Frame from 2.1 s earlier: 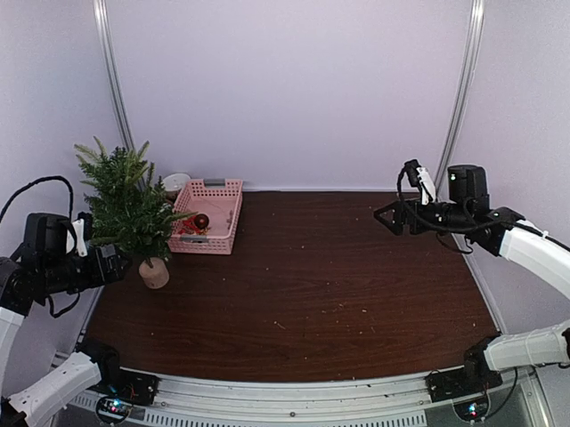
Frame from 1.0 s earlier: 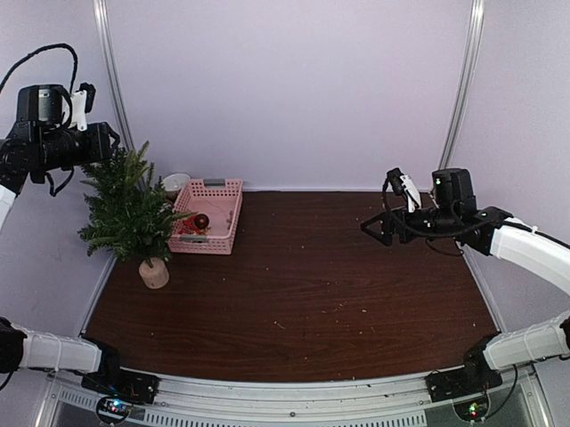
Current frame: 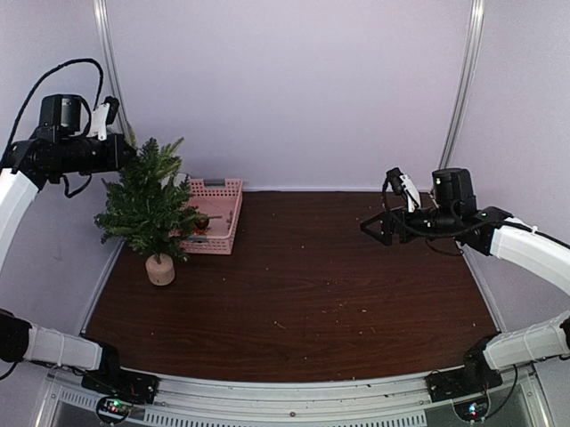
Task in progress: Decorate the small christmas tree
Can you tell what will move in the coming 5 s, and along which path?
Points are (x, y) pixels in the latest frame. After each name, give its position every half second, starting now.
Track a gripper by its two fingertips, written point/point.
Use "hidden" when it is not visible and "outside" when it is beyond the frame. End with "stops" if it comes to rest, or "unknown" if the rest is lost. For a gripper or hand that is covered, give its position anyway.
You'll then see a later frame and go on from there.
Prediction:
small Christmas tree: (150, 206) (232, 181) (310, 183) (320, 181) (319, 185) stops
wire string lights: (208, 212) hidden (208, 212) (208, 212) (208, 212) (208, 212) (208, 212) (208, 212) (208, 212) (209, 211) (210, 199)
robot's left gripper: (135, 153)/(135, 153) (222, 125)/(222, 125) (305, 129)/(305, 129) (317, 133)/(317, 133) (318, 136)/(318, 136) (296, 125)/(313, 125) (177, 118)/(196, 107) (164, 200)/(181, 190) (180, 198)/(190, 192) (186, 180)/(187, 179) (198, 161)/(198, 161)
robot's right gripper: (361, 227)/(382, 220) (363, 224)/(384, 217) (382, 211)/(404, 204) (384, 211)/(408, 205) (383, 211)/(407, 205) (382, 212)/(406, 206) (383, 206)/(409, 201) (387, 201)/(414, 197) (383, 200)/(408, 195) (378, 201)/(402, 196) (373, 200)/(394, 194)

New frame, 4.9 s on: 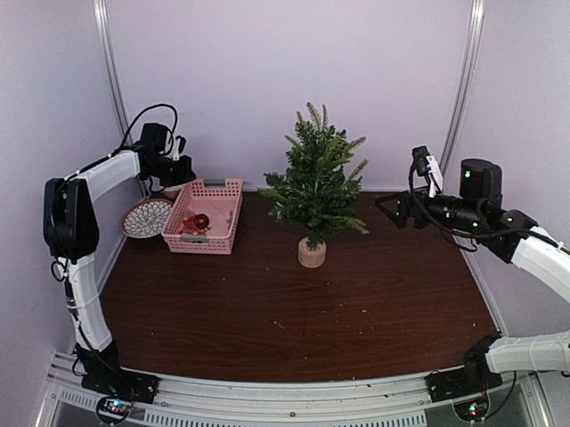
wire string lights: (209, 208) (208, 179) (199, 153) (187, 104) (199, 145) (225, 180) (254, 222) stops
robot's left gripper: (196, 178)/(196, 178) (189, 124)/(190, 124) (175, 82)/(176, 82) outside (172, 25)/(172, 25) (203, 75)/(203, 74) (229, 131)/(229, 131) (236, 136)/(236, 136) (232, 133)/(232, 133) (232, 132)/(232, 132) (228, 131)/(228, 131)
robot's right gripper: (376, 202)/(398, 196) (371, 196)/(389, 188) (360, 184)/(372, 175) (348, 181)/(359, 168) (341, 191)/(350, 173) (327, 214)/(332, 192) (325, 229)/(332, 221) (309, 243)/(317, 241) (290, 255)/(296, 255) (286, 252)/(289, 251) (288, 251)/(288, 251)

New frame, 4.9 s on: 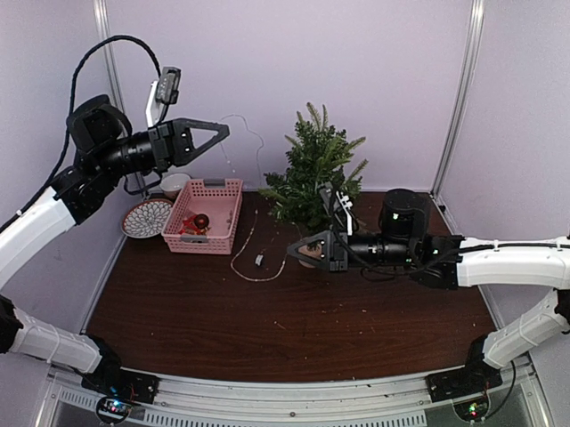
wire string lights: (256, 223) (259, 220) (266, 205) (263, 196) (262, 230) (310, 243) (283, 247) (268, 247) (269, 239) (290, 210) (293, 214)
robot's left gripper: (228, 131)/(228, 131) (205, 184)/(205, 184) (191, 189)/(205, 205) (185, 160)/(190, 193) (213, 194)/(207, 229) (208, 202)/(210, 223) (268, 195)/(272, 211) (279, 194)/(281, 201) (279, 189)/(279, 189) (269, 125)/(269, 125) (276, 136)/(276, 136)
robot's right gripper: (288, 251)/(288, 251) (306, 206)/(306, 205) (324, 154)/(325, 153) (329, 134)/(329, 134) (332, 126)/(332, 126) (329, 126)/(329, 125) (317, 118)/(317, 118) (314, 107)/(314, 106) (328, 96)/(328, 96) (339, 93)/(339, 93) (340, 103)/(340, 103)

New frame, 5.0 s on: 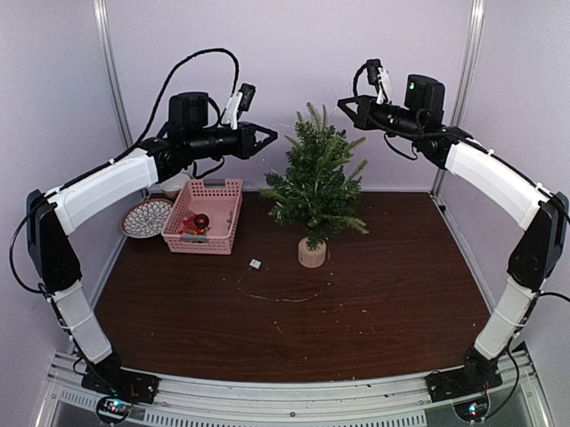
wire string lights: (293, 214) (293, 211) (291, 208) (293, 216) (291, 226) (289, 234) (289, 234) (289, 232) stops
robot's left gripper: (276, 137)/(276, 137) (278, 127)/(278, 127) (268, 117)/(268, 117) (274, 133)/(274, 133) (276, 149)/(276, 149) (282, 166)/(282, 166) (284, 163)/(284, 163) (284, 161)/(284, 161) (285, 160)/(285, 160) (287, 152)/(287, 152) (289, 154)/(289, 154)
robot's right gripper: (340, 104)/(340, 104) (333, 94)/(334, 94) (337, 92)/(337, 92) (333, 117)/(333, 117) (338, 132)/(338, 132) (339, 133)/(339, 134) (337, 138)/(340, 138) (341, 132)/(350, 133) (344, 112)/(355, 112) (348, 80)/(361, 81) (336, 99)/(345, 101)

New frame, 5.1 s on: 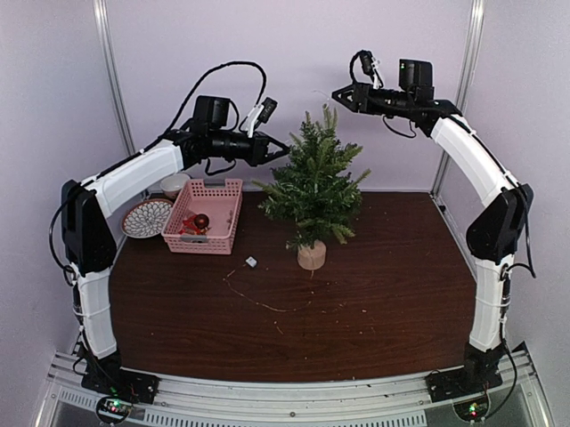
robot's right gripper: (335, 96)/(344, 98) (333, 94)/(341, 96) (331, 96)/(338, 97) (328, 102)/(333, 103) (329, 102)/(335, 103) (336, 93)/(339, 94) (344, 111)/(344, 111) (345, 131)/(345, 131) (341, 137)/(341, 137) (343, 110)/(343, 110) (339, 102)/(339, 102)

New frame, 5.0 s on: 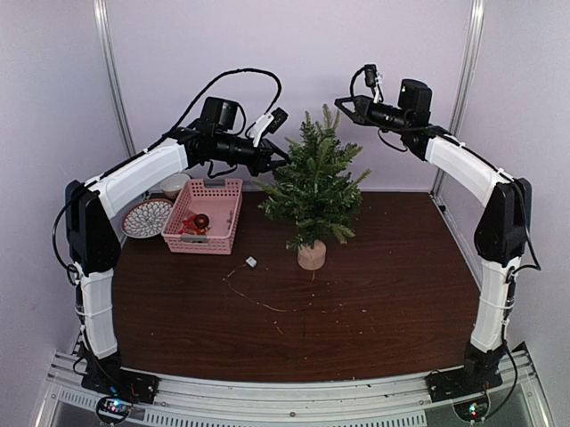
robot's left gripper: (292, 163)/(292, 163) (292, 163)/(292, 163) (292, 166)/(292, 166) (291, 166)/(291, 166) (280, 158)/(288, 166) (252, 159)/(265, 170) (216, 229)/(229, 240) (225, 258)/(237, 266) (232, 262)/(241, 269) (236, 271)/(236, 271) (231, 241)/(231, 241)
robot's right gripper: (339, 102)/(339, 102) (338, 140)/(338, 140) (338, 136)/(338, 136) (337, 139)/(339, 140) (349, 132)/(355, 135) (368, 133)/(381, 137) (380, 192)/(394, 190) (372, 237)/(385, 227) (367, 242)/(379, 232) (364, 243)/(376, 231) (346, 244)/(356, 231)

